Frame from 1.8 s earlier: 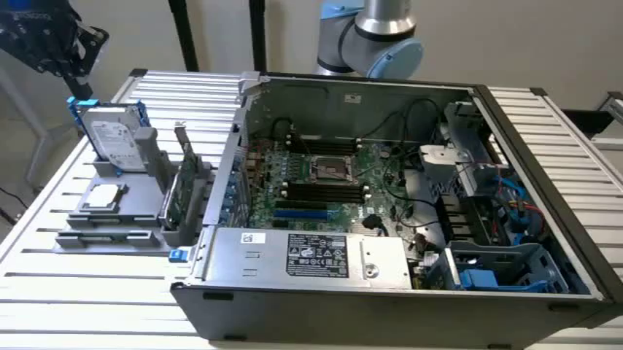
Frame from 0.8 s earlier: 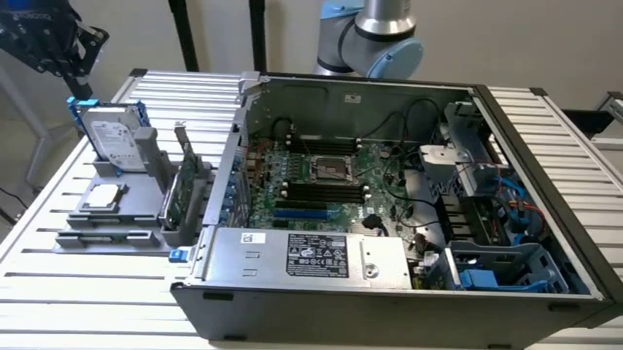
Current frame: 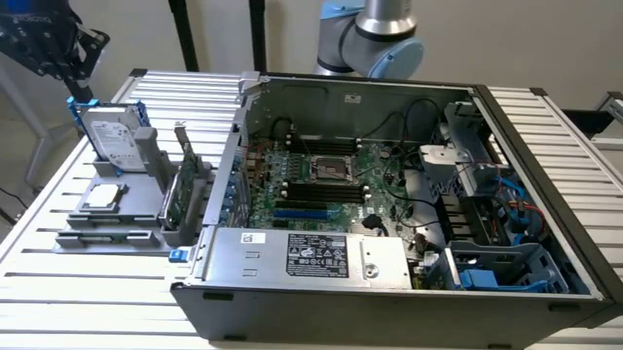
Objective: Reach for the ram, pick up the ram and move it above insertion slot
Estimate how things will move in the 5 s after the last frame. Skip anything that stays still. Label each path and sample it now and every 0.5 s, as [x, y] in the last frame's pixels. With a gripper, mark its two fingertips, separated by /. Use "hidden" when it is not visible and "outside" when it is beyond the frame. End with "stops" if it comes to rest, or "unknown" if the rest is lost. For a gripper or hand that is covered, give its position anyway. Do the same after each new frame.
gripper: [87, 97]/[86, 97] [88, 104]/[88, 104] [87, 116]/[86, 116] [83, 132]/[83, 132] [81, 149]/[81, 149] [82, 157]/[81, 157] stops

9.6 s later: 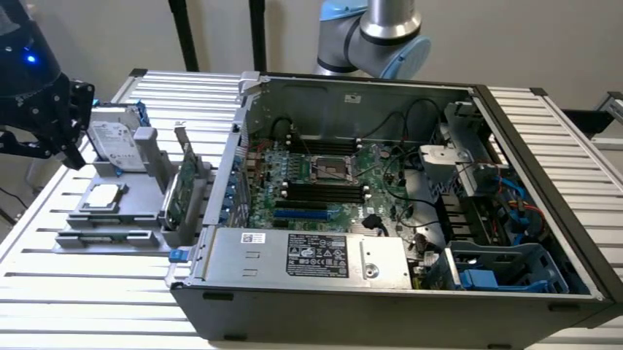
gripper: [79, 166]/[78, 166] [79, 168]/[79, 168] [79, 169]/[79, 169] [80, 170]/[79, 171] [80, 172]/[80, 172] [81, 173]/[80, 174] [79, 174]/[78, 175] [76, 169]/[72, 180] [79, 169]/[72, 187] [83, 173]/[76, 192] [85, 179]/[78, 198]

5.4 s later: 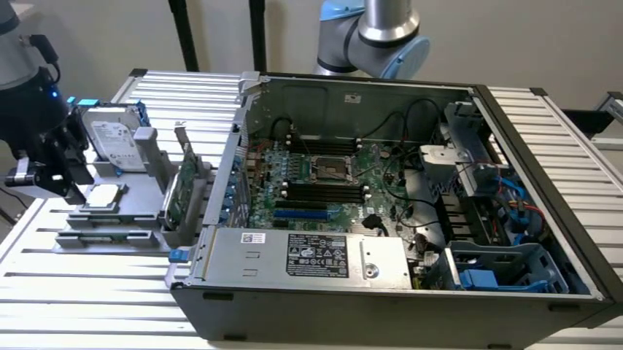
gripper: [86, 184]/[79, 203] [88, 191]/[81, 210] [90, 197]/[83, 216] [92, 203]/[84, 222] [94, 208]/[86, 227] [96, 212]/[89, 231] [98, 217]/[91, 236] [101, 220]/[93, 240] [103, 224]/[96, 243] [106, 226]/[99, 244] [109, 227]/[102, 246]

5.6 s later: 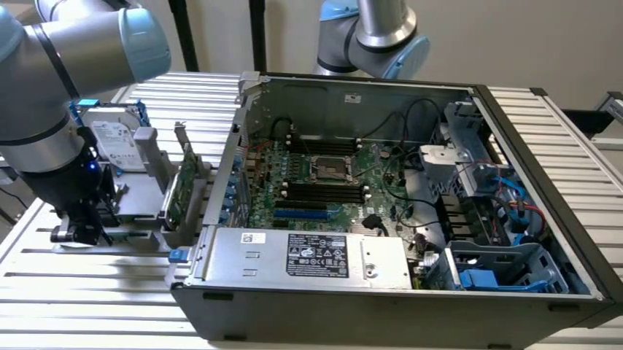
green RAM stick: [107, 237] [107, 237] [107, 237] [107, 237] [106, 234] [104, 231] [100, 224] [95, 216] [92, 207] [95, 195] [98, 183]
gripper: [111, 230]/[105, 248] [111, 232]/[106, 246] [109, 237]/[108, 241] [109, 238]/[108, 240] [109, 237]/[108, 238] [108, 233]/[107, 235] [105, 227]/[104, 229] [100, 219]/[99, 221] [96, 209]/[95, 211] [99, 199]/[99, 201] [106, 188]/[105, 190]

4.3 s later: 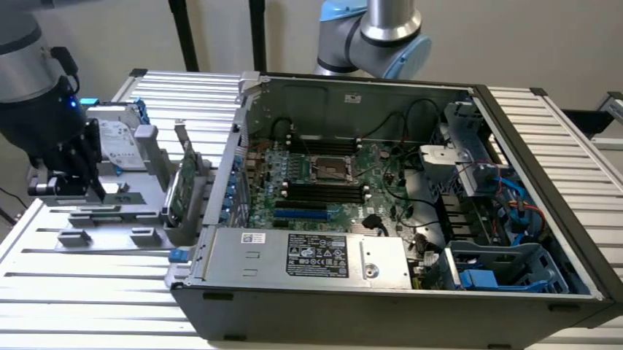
green RAM stick: [93, 199] [96, 188] [101, 177] [106, 167] [111, 154] [120, 143] [135, 137] [152, 136] [175, 133] [194, 131] [214, 131]
gripper: [97, 203]/[97, 205] [103, 193]/[102, 194] [110, 181]/[109, 183] [117, 169]/[117, 171] [125, 155]/[125, 157] [133, 141]/[132, 143] [148, 135]/[147, 137] [167, 134]/[167, 136] [189, 132]/[189, 133] [210, 129]/[210, 131] [230, 129]/[230, 131]

